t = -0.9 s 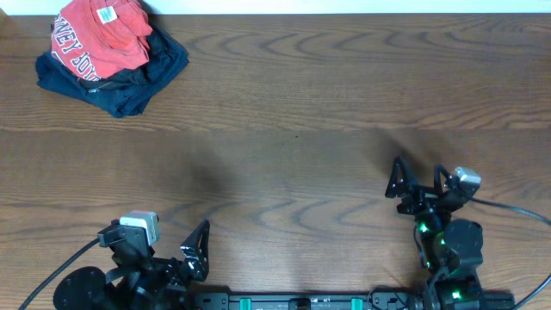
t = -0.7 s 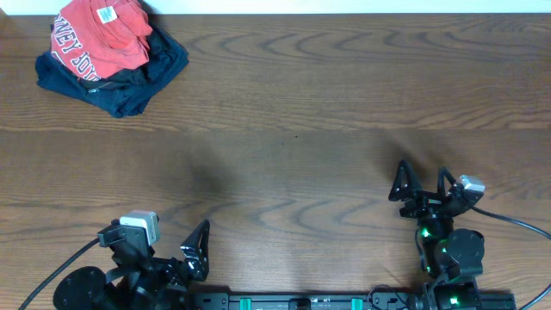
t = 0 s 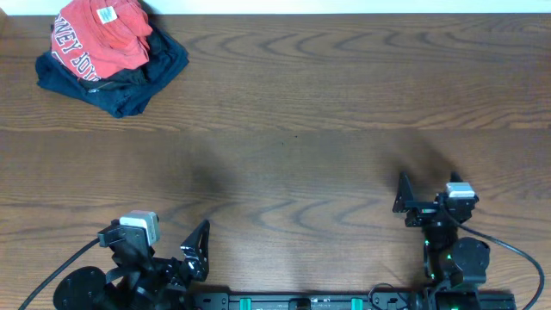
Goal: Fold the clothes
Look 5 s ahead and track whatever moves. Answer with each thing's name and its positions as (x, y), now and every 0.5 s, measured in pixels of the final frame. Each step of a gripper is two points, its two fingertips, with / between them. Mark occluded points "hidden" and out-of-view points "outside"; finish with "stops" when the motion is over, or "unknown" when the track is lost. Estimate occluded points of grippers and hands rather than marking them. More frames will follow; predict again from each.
robot's left gripper: (156, 214)/(204, 221) (156, 214)/(204, 221) (156, 214)/(204, 221) (155, 214)/(204, 221) (181, 187)/(222, 202) (167, 181)/(202, 177) (158, 178)/(202, 179) (156, 172)/(202, 176) (150, 173)/(196, 175) stops

